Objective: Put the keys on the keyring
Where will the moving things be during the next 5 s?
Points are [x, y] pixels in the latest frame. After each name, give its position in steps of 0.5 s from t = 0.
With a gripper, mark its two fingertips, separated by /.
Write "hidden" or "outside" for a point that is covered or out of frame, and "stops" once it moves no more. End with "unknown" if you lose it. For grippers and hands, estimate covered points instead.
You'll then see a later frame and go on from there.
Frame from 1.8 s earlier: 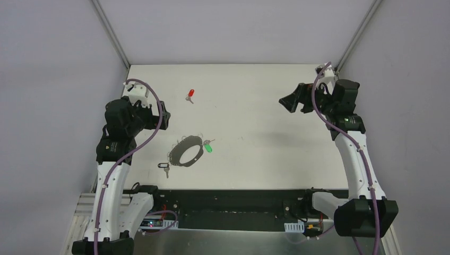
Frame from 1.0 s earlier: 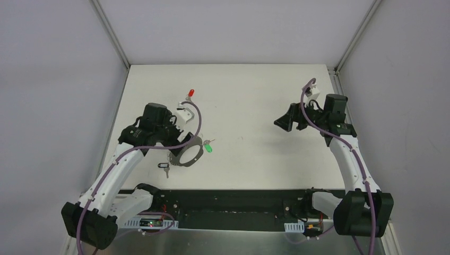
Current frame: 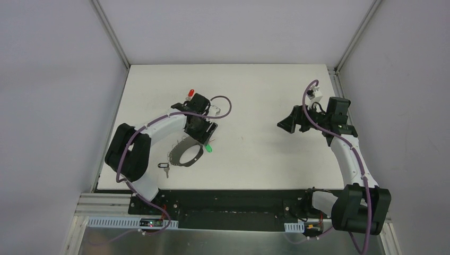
robot's left gripper: [196, 137]/[206, 144] [198, 128]/[206, 133] [197, 133]/[204, 135] [200, 134]/[204, 135] [201, 135]/[203, 135] [201, 136]/[204, 137] [201, 134]/[207, 137] [203, 137]/[208, 138] [203, 139]/[206, 139] [205, 137]/[206, 137] [199, 129]/[203, 133]

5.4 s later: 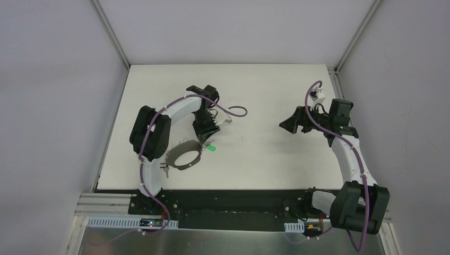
large metal keyring plate: [184, 154] [184, 154] [184, 154] [186, 153] [204, 144] [228, 133] [234, 129] [240, 128] [249, 123] [245, 126] [248, 129]
key with green tag: [210, 145] [210, 145] [210, 145] [210, 146] [219, 144] [234, 139] hidden [254, 130] stops
key with black tag: [164, 168] [164, 168] [164, 168] [166, 167] [186, 155] [220, 140] [216, 142] [220, 139] [247, 128] [234, 136] [241, 149]
robot's left gripper: [200, 138]/[202, 143] [202, 137]/[203, 143] [203, 139]/[203, 143] [203, 139]/[203, 139] [214, 130]/[214, 131] [229, 119]/[229, 120] [245, 108]/[245, 108] [248, 107]/[248, 107] stops
robot's right gripper: [280, 124]/[292, 121] [280, 124]/[293, 121] [280, 124]/[293, 121] [280, 124]/[293, 121] [277, 123]/[288, 119] [260, 103]/[265, 95] [254, 107]/[254, 102] [252, 112]/[252, 110] [251, 109]/[251, 107] stops

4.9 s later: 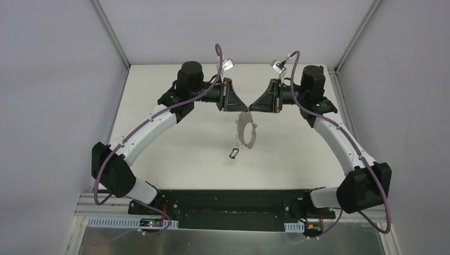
large metal keyring plate: [246, 130] [252, 128] [241, 127] [242, 130] [241, 137] [245, 138] [245, 139] [242, 141] [239, 142] [247, 134] [244, 136]
key with green tag: [255, 127] [255, 130] [250, 126] [249, 129] [247, 139] [249, 142] [248, 143] [245, 144] [244, 143] [253, 135] [252, 137]
key with black tag: [234, 153] [261, 137] [238, 137] [240, 142] [235, 148] [246, 145] [248, 145] [241, 151] [231, 157] [245, 145] [237, 151]
robot's left gripper: [249, 107]/[249, 107] [247, 110]/[247, 110] [244, 110]/[244, 110] [240, 117]/[241, 117] [242, 121]/[243, 122] [244, 122]/[245, 122] [245, 122]/[245, 123] [244, 123]/[245, 123] [242, 123]/[243, 123] [246, 118]/[246, 118] [247, 118]/[247, 118]
robot's right gripper: [249, 109]/[249, 108] [248, 111]/[248, 111] [248, 112]/[248, 112] [249, 114]/[250, 110] [247, 116]/[247, 113] [245, 123]/[245, 121] stops

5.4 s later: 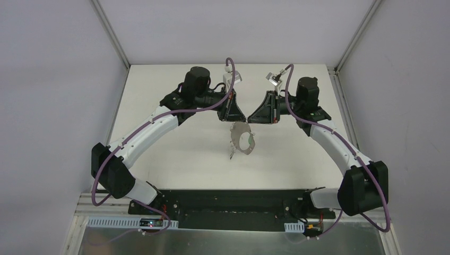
large metal keyring plate: [242, 138] [242, 137] [240, 128] [238, 123] [236, 124] [234, 125] [234, 124] [236, 124] [238, 125] [240, 124] [226, 121]
key with green tag: [251, 139] [251, 137] [248, 128] [246, 122] [246, 122] [245, 123] [242, 120] [240, 120] [240, 119] [241, 119] [235, 120]
key with black tag: [231, 155] [234, 154] hidden [233, 144] [231, 142] [227, 145] [228, 146] [234, 146] [239, 143] [243, 144] [208, 124]
robot's left gripper: [247, 118]/[247, 118] [246, 118]/[247, 119] [239, 109]/[239, 110] [237, 107]/[238, 108] [237, 107]/[237, 107] [236, 107]/[237, 107] [234, 104]/[234, 105] [232, 105]/[233, 106] stops

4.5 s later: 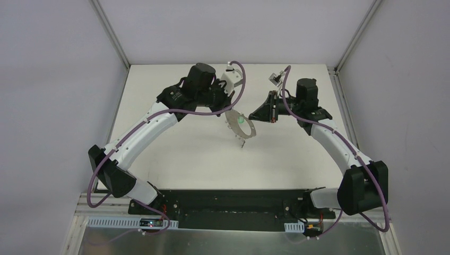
large metal keyring plate: [240, 124] [225, 120] [237, 123] [233, 122] [231, 123] stops
key with black tag: [243, 144] [205, 122] [238, 140] [231, 139] [222, 136] [224, 149] [220, 147] [225, 146] [224, 146] [224, 148] [226, 150]
robot's right gripper: [249, 117]/[249, 117] [248, 116]/[248, 116] [248, 125]/[251, 117] [243, 130]/[248, 120] [245, 126]/[245, 125] [244, 124]/[244, 124] stops

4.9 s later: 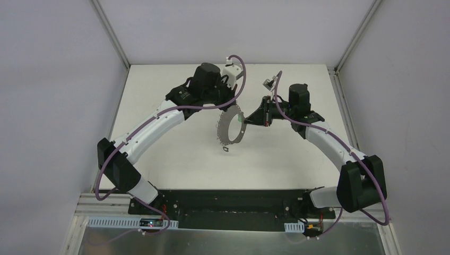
large metal keyring plate: [231, 125] [234, 126] [240, 125] [246, 132] [247, 134] [251, 128] [251, 130] [251, 132] stops
key with green tag: [240, 118] [240, 121] [241, 129] [253, 130] [254, 131] [257, 130] [255, 131] stops
key with black tag: [226, 149] [229, 149] [241, 135] [237, 155] [237, 160] [247, 139] [250, 135] [251, 137] [251, 138] [243, 153] [242, 142]
robot's left gripper: [235, 101]/[236, 102] [234, 102]/[235, 103] [239, 106]/[239, 107] [246, 110]/[247, 111] [250, 112]/[250, 113] [250, 114]/[251, 114] [251, 114]/[251, 115] [250, 112]/[251, 113] [249, 110]/[250, 114] [252, 113]/[253, 116] [252, 116]/[252, 117]
robot's right gripper: [244, 121]/[244, 121] [244, 123]/[245, 123] [243, 126]/[244, 123] [253, 118]/[254, 114] [253, 116]/[254, 113] [251, 116]/[252, 114] [250, 117]/[250, 117] [252, 115]/[252, 114] [252, 117]/[252, 117] stops

